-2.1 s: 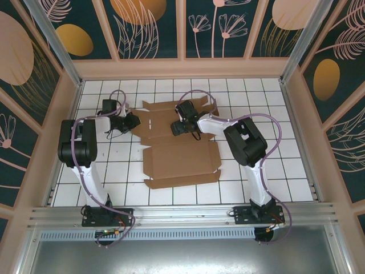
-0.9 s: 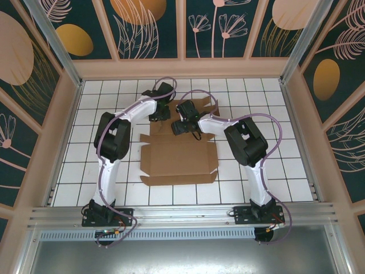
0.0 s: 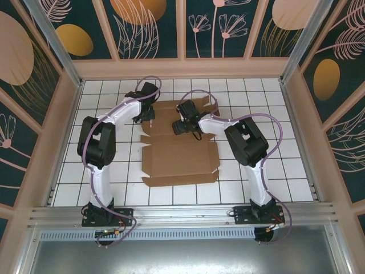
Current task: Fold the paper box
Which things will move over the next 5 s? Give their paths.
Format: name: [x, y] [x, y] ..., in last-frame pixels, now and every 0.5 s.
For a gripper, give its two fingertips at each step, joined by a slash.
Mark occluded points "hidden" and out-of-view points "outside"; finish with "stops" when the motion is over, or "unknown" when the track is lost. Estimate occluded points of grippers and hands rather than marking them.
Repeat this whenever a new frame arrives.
brown cardboard box blank: [179, 142] [179, 142] [179, 142] [179, 142] [179, 142] [179, 142] [179, 142] [179, 143] [179, 143] [178, 139] [179, 134]
robot's left gripper: [141, 117]/[144, 117] [140, 121]/[145, 121] [135, 117]/[146, 115] [136, 141]/[149, 136] [143, 139]/[154, 134] [155, 138]/[165, 135] [152, 125]/[162, 122] [172, 127]/[172, 127] [178, 141]/[178, 141] [177, 138]/[177, 138] [180, 126]/[180, 126]
robot's right gripper: [178, 129]/[190, 124] [178, 129]/[190, 124] [178, 129]/[190, 124] [178, 129]/[190, 124] [178, 129]/[190, 125] [178, 129]/[190, 125] [178, 129]/[191, 124] [182, 128]/[194, 126] [193, 125]/[196, 124] [194, 121]/[195, 121] [204, 131]/[206, 131]

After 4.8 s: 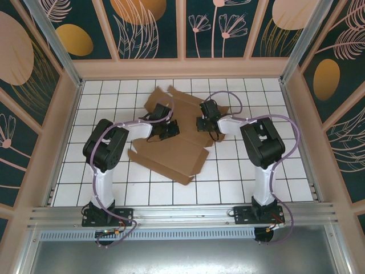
brown cardboard box blank: [177, 134] [181, 134] [185, 135] [185, 135] [184, 133] [176, 130] [168, 130] [162, 133] [160, 135] stops
robot's left gripper: [177, 132]/[177, 132] [183, 124]/[183, 124] [172, 121]/[172, 121] [171, 130]/[172, 130] [172, 131]/[172, 131] [174, 139]/[174, 139] [166, 101]/[171, 96] [172, 104]/[179, 97] [174, 107]/[181, 100] [178, 108]/[185, 102] [181, 106]/[181, 106]
robot's right gripper: [201, 125]/[203, 125] [196, 142]/[200, 142] [208, 124]/[221, 127] [225, 136]/[238, 144] [217, 139]/[223, 142] [209, 121]/[210, 121] [200, 116]/[202, 115] [194, 119]/[197, 116] [192, 118]/[192, 118] stops

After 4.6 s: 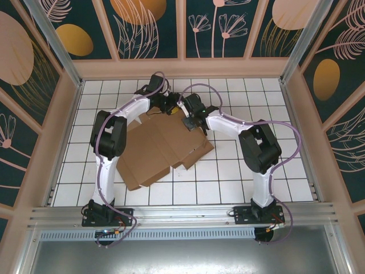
brown cardboard box blank: [160, 138] [162, 135] [163, 133] [164, 132] [167, 129] [174, 130] [176, 147] [175, 144] [179, 134] [182, 130] [182, 129]
robot's left gripper: [178, 109]/[184, 103] [181, 106]/[181, 106] [178, 101]/[178, 100] [178, 97]/[178, 97] [171, 95]/[171, 95] [162, 93]/[162, 93] [160, 110]/[160, 110] [160, 106]/[160, 106] [156, 105]/[156, 105] [162, 110]/[162, 110] [162, 111]/[162, 111]
robot's right gripper: [191, 119]/[191, 119] [192, 119]/[194, 117] [180, 112]/[183, 111] [161, 151]/[161, 151] [166, 154]/[166, 154] [192, 141]/[192, 141] [201, 136]/[204, 135] [181, 157]/[181, 157] [189, 140]/[189, 140] [190, 134]/[190, 134] [191, 129]/[194, 128]

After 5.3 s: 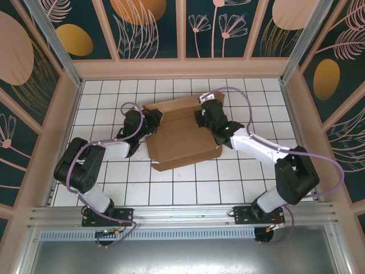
brown cardboard box blank: [182, 130] [181, 125] [180, 120] [180, 117] [178, 113] [178, 110] [177, 116] [176, 123] stops
robot's left gripper: [163, 113]/[163, 112] [166, 118]/[166, 118] [167, 127]/[167, 127] [169, 121]/[169, 121] [164, 104]/[164, 104] [161, 92]/[161, 92] [161, 91]/[161, 91] [158, 102]/[158, 102] stops
robot's right gripper: [199, 111]/[206, 110] [204, 107]/[215, 106] [205, 101]/[216, 102] [201, 107]/[212, 107] [199, 111]/[205, 111] [192, 122]/[192, 122] [193, 127]/[193, 127] [188, 146]/[188, 146] [188, 146]/[189, 146] [202, 98]/[211, 99] [200, 99]/[210, 102]

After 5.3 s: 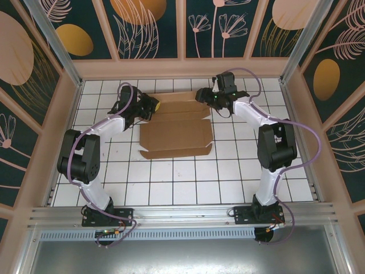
robot's left gripper: [159, 103]/[159, 103] [160, 102]/[160, 102] [160, 102]/[160, 102] [163, 105]/[162, 96] [155, 102]/[154, 95] [152, 95]/[152, 95] stops
robot's right gripper: [197, 97]/[207, 101] [195, 92]/[202, 98] [197, 93]/[201, 97] [197, 93]/[200, 96] [197, 93]/[200, 95] [197, 93]/[199, 95] [210, 85]/[216, 90] [205, 110]/[209, 111] [210, 109]/[214, 110] [213, 111]/[215, 112] [194, 110]/[196, 111]

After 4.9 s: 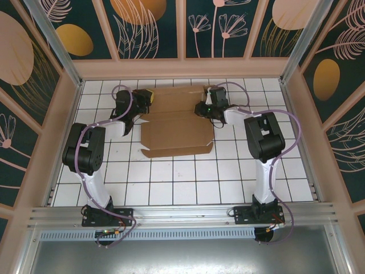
robot's left gripper: [153, 93]/[153, 93] [153, 93]/[153, 93] [153, 93]/[153, 93] [154, 93]/[154, 93] [153, 93]/[153, 93] [152, 91]/[152, 91] [151, 85]/[151, 85] [154, 85]/[154, 85] [155, 85]/[155, 85] [153, 90]/[153, 90] [154, 93]/[154, 93]
robot's right gripper: [196, 110]/[198, 110] [201, 110]/[205, 111] [230, 93]/[234, 94] [213, 104]/[219, 101] [205, 105]/[211, 101] [202, 99]/[209, 94] [199, 95]/[207, 92] [205, 93]/[211, 92] [204, 95]/[210, 94] [208, 106]/[217, 104] [206, 109]/[214, 105]

